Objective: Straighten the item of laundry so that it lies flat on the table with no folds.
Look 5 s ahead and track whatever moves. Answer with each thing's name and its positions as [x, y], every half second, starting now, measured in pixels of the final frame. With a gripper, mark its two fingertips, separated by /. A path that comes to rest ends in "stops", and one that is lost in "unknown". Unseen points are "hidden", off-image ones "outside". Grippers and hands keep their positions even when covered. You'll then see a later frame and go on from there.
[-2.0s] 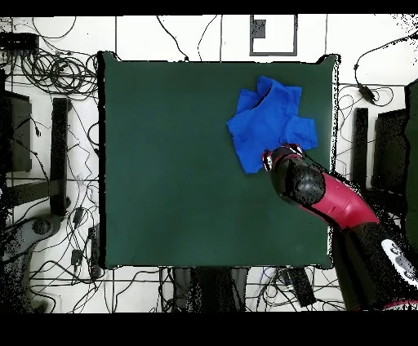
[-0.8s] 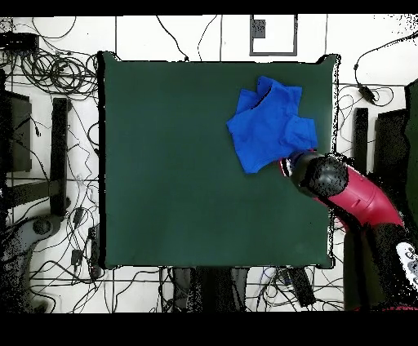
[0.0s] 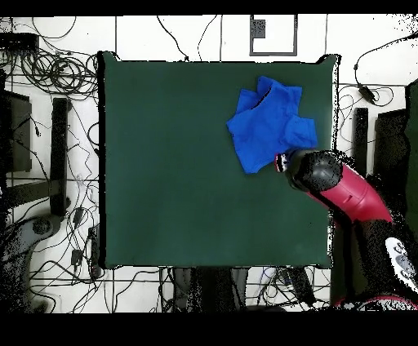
gripper: [284, 157]/[297, 155] [272, 154]/[285, 155] [263, 154]/[275, 158] [255, 149]/[267, 153] [257, 135]/[269, 140] [262, 119]/[274, 125] [266, 113]/[278, 120] [261, 115]/[272, 121] [254, 112]/[265, 119] [249, 104]/[259, 111] [248, 101]/[258, 109]

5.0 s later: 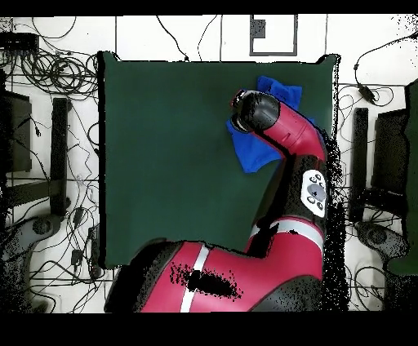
gripper: [248, 101]/[258, 108] [247, 98]/[258, 106] [246, 96]/[257, 104] [242, 92]/[253, 100] [240, 86]/[250, 95] [240, 86]/[250, 95] [240, 87]/[251, 96] [240, 87]/[250, 96] [239, 91]/[249, 99] [237, 95]/[246, 103] [239, 92]/[248, 100]

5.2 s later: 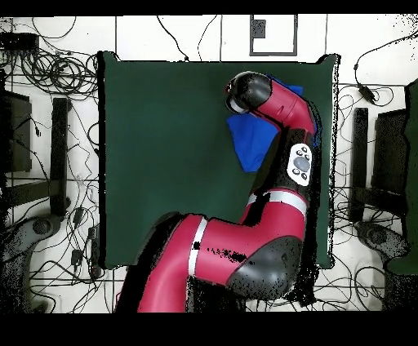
blue T-shirt: [270, 123] [270, 121] [270, 120] [270, 119] [270, 119] [270, 119] [270, 119] [269, 119] [268, 119] [265, 118] [263, 116]
gripper: [239, 90]/[249, 98] [241, 85]/[250, 93] [247, 85]/[247, 85] [247, 85]/[247, 85] [247, 84]/[247, 84] [246, 88]/[246, 88] [246, 91]/[246, 91] [243, 93]/[243, 93] [241, 89]/[241, 89] [233, 86]/[233, 86] [225, 87]/[225, 87]

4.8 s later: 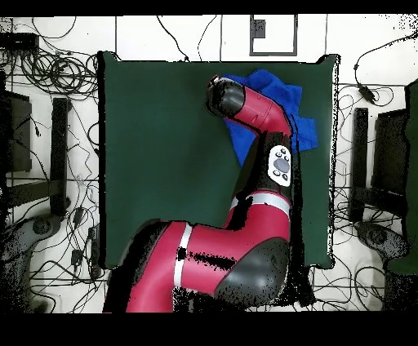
blue T-shirt: [264, 117] [263, 116] [262, 116] [260, 115] [258, 114] [258, 114] [258, 114] [254, 113] [249, 112] [246, 112] [246, 111]
gripper: [229, 87]/[229, 87] [225, 88]/[225, 88] [225, 88]/[225, 88] [216, 89]/[216, 89] [211, 89]/[211, 89] [211, 89]/[211, 89] [211, 89]/[211, 89] [206, 90]/[206, 90] [198, 91]/[198, 91] stops

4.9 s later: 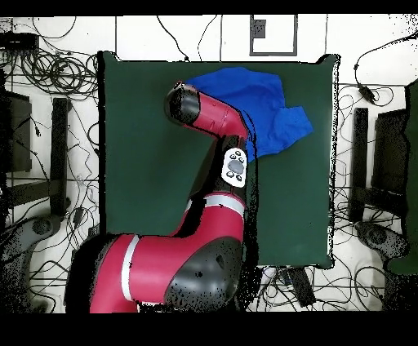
blue T-shirt: [246, 112] [241, 110] [235, 109] stops
gripper: [196, 91]/[196, 91] [189, 92]/[189, 92] [181, 94]/[181, 94] [181, 95]/[181, 95] [181, 94]/[181, 94] [177, 90]/[184, 95] [176, 87]/[186, 95] [176, 87]/[186, 95] [175, 89]/[185, 97] [175, 88]/[185, 96] [193, 86]/[203, 94]

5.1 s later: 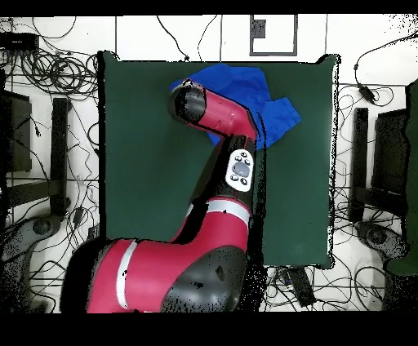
gripper: [199, 86]/[209, 94] [222, 90]/[230, 99] [227, 100]/[236, 109] [235, 107]/[243, 116] [234, 105]/[243, 114] [233, 106]/[242, 115] [236, 107]/[246, 115] [250, 113]/[260, 121] [268, 116]/[277, 125] [276, 115]/[285, 124] [273, 118]/[282, 126]

